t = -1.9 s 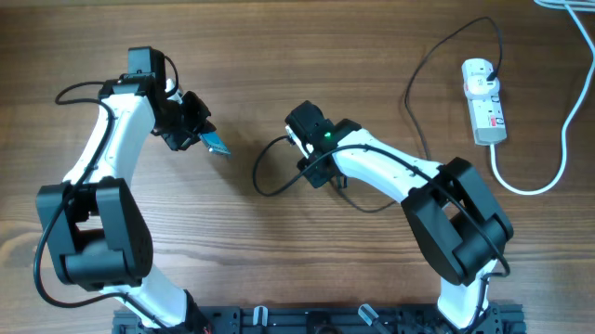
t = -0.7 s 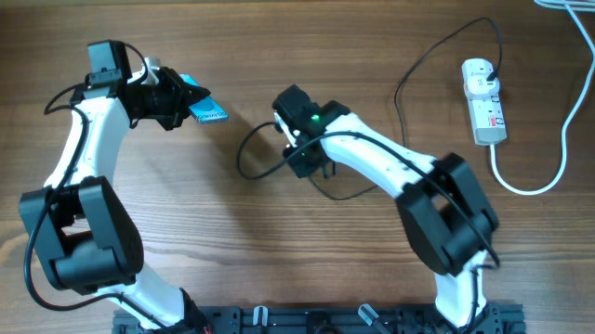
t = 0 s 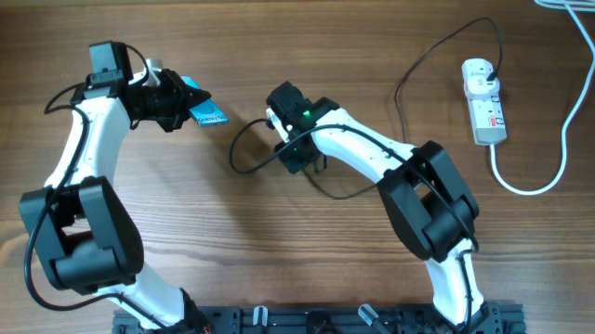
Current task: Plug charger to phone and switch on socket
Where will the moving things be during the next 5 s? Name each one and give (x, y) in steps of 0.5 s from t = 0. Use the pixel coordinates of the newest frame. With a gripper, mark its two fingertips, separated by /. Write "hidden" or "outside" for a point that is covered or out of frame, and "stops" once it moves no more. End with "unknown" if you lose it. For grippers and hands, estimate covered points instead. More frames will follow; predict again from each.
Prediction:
blue-screen smartphone: (202, 102) (208, 68) (234, 63) (241, 71) (239, 77) (239, 79) (238, 80) (239, 78) (241, 77) (244, 78) (245, 81)
black charger cable: (402, 118) (387, 115) (381, 109) stops
robot's left gripper: (208, 98)/(209, 97) (230, 61)/(230, 61) (258, 59)/(258, 58) (256, 60)/(256, 59) (251, 70)/(251, 69) (250, 74)/(250, 73) (249, 73)/(249, 72) (249, 72)/(249, 71) (249, 72)/(250, 71) (256, 72)/(257, 71) (258, 76)/(258, 75)
robot's right gripper: (295, 160)/(295, 159) (281, 150)/(281, 150) (271, 137)/(271, 137) (267, 120)/(267, 120) (266, 122)/(266, 122) (266, 121)/(266, 121) (266, 121)/(266, 121) (266, 121)/(266, 121) (265, 119)/(265, 119) (265, 123)/(265, 123) (265, 125)/(266, 125)

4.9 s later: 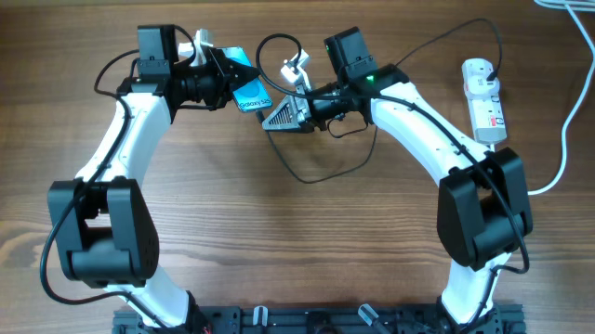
blue-screen smartphone: (245, 80) (244, 87) (244, 87) (254, 99) (258, 120) (268, 109) (273, 89) (276, 76) (285, 118) (287, 125) (293, 125)
black charger cable: (379, 104) (380, 106) (380, 106) (387, 108) (405, 101) (385, 110) (381, 110) (389, 107) (397, 121) stops
robot's left gripper: (258, 75)/(258, 74) (257, 85)/(257, 84) (254, 82)/(255, 81) (263, 95)/(264, 94) (269, 120)/(269, 119) (266, 112)/(266, 111) (294, 96)/(294, 97) (289, 63)/(290, 63) (293, 117)/(294, 117) (286, 124)/(291, 122) (284, 129)/(291, 126)
robot's right gripper: (265, 125)/(266, 125) (265, 129)/(265, 129) (262, 124)/(262, 124) (257, 111)/(276, 124) (356, 88)/(373, 115) (399, 32)/(398, 55) (392, 122)/(423, 142) (477, 75)/(522, 89) (477, 77)/(523, 92) stops

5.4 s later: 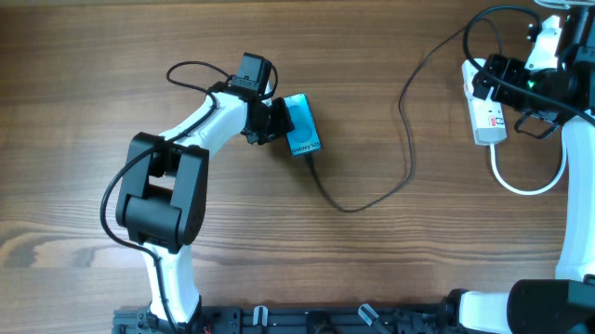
robot's left gripper: (279, 134)/(293, 128) (186, 96)/(204, 73) (172, 111)/(195, 78) stops
robot's right gripper: (475, 80)/(522, 95) (472, 77)/(521, 92) (507, 71)/(553, 90) (503, 91)/(541, 111) (501, 92)/(538, 113) (498, 96)/(533, 118) (500, 102)/(536, 124) (500, 101)/(535, 121) (499, 98)/(535, 119) (497, 100)/(532, 120) (513, 85)/(552, 110)

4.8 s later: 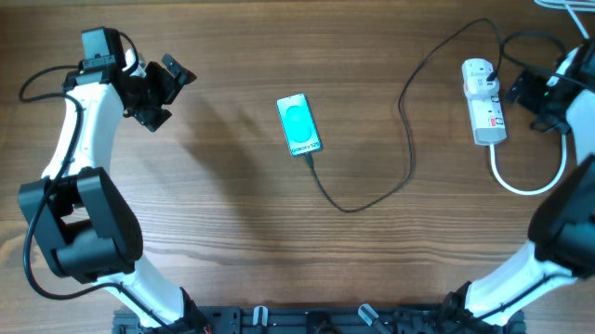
robot's right gripper: (512, 93)/(551, 115) (508, 88)/(544, 114) (508, 88)/(544, 114) (508, 88)/(544, 114) (578, 48)/outside (498, 74)/(567, 76) (461, 160)/(519, 168) (418, 177)/(479, 151) (395, 188)/(442, 167) stops

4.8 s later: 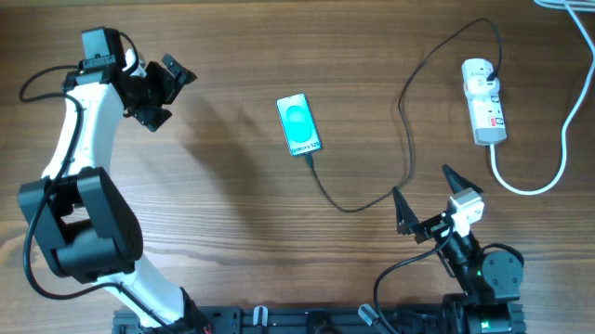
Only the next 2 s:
robot's left gripper: (172, 111)/(195, 77) (136, 65)/(172, 35) (133, 253)/(175, 229) (127, 161)/(174, 169) (160, 179)/(201, 173)

